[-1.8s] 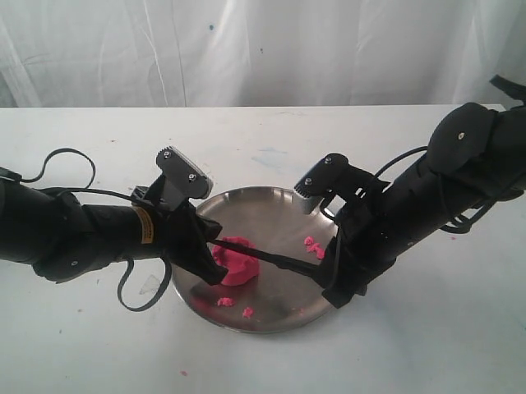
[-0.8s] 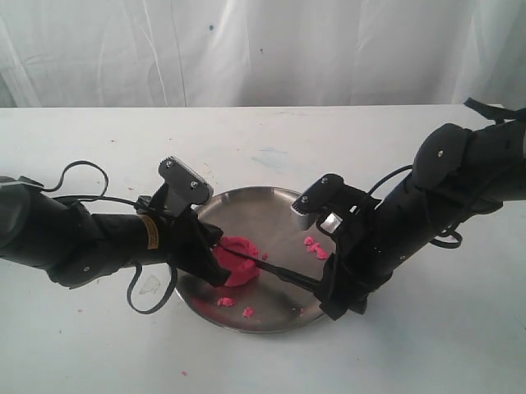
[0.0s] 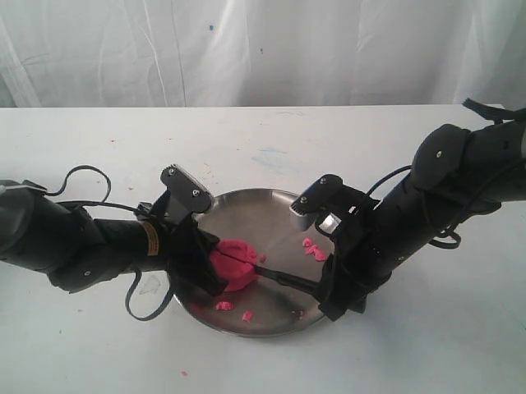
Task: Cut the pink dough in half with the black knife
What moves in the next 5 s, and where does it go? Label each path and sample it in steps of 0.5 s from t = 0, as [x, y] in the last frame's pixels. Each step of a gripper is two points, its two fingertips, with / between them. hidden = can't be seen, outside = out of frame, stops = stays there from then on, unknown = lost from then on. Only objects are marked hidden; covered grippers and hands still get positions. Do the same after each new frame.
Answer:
black knife: [289, 279] [287, 276] [285, 273] [285, 273] [285, 273] [286, 272] [286, 272] [286, 272] [288, 265] [287, 269] [279, 282]
pink dough half: [238, 252] [240, 247] [241, 245] [241, 245] [241, 245] [242, 245] [243, 244] [243, 244] [249, 239] [256, 233] [259, 230]
robot's left gripper: [219, 249]/[222, 250] [216, 231]/[218, 232] [183, 223]/[186, 225] [206, 239]/[207, 241] [199, 241]/[200, 243] [214, 244]/[216, 246] [218, 244]/[220, 246] [217, 242]/[219, 244] [110, 188]/[113, 190] [107, 207]/[110, 209] [108, 206]/[111, 208]
robot's right gripper: [317, 301]/[324, 290] [316, 299]/[323, 289] [313, 296]/[320, 287] [312, 297]/[320, 288] [312, 297]/[320, 287] [312, 297]/[320, 287] [312, 297]/[320, 288] [312, 297]/[320, 288] [313, 290]/[321, 281] [314, 281]/[324, 275] [305, 308]/[314, 300]

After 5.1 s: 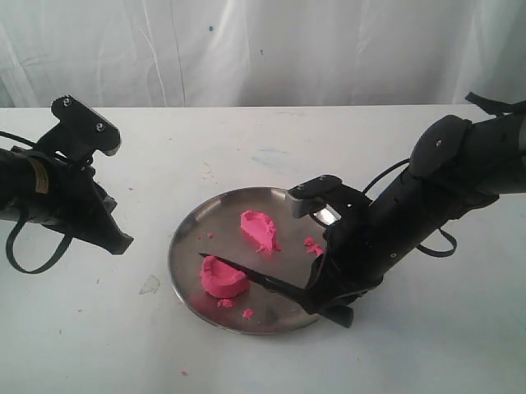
black knife: [277, 286] [296, 260] [315, 234] [334, 209] [310, 230] [292, 234] stops
pink dough half: [224, 278] [221, 281] [219, 284] stops
robot's left gripper: [108, 206]/[111, 208] [109, 206]/[112, 208] [111, 206]/[114, 208] [115, 203]/[118, 204] stops
robot's right gripper: [302, 311]/[310, 304] [300, 296]/[308, 288] [324, 204]/[335, 198] [343, 232]/[355, 228] [319, 256]/[331, 252] [308, 264]/[328, 257] [292, 223]/[325, 211] [409, 157]/[410, 157] outside outside outside

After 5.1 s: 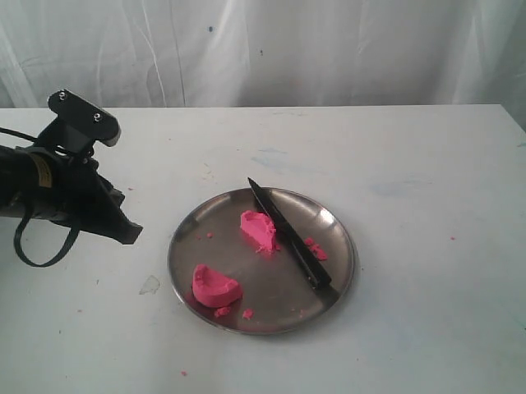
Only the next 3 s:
robot's left gripper: [117, 200]/[120, 202] [117, 200]/[120, 202] [117, 200]/[120, 202] outside outside outside outside

